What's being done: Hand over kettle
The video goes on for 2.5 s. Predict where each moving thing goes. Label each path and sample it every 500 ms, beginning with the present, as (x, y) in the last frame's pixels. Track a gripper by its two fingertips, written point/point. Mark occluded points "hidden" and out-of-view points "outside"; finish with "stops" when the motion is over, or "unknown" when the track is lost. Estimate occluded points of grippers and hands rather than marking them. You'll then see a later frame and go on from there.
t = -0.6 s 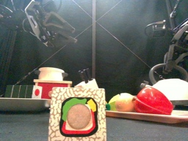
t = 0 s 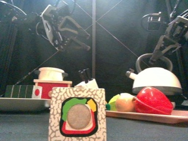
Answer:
white kettle with gray handle: (156, 77) (148, 74) (140, 70) stops
left gripper: (89, 37)/(90, 49) (108, 41)/(106, 53) (128, 44)/(122, 57) (133, 47)/(128, 57) (135, 49)/(131, 55) (136, 52)/(134, 54)
right gripper: (152, 62)/(150, 62) (145, 58)/(143, 58) (138, 53)/(137, 53) (137, 52)/(136, 52) stops

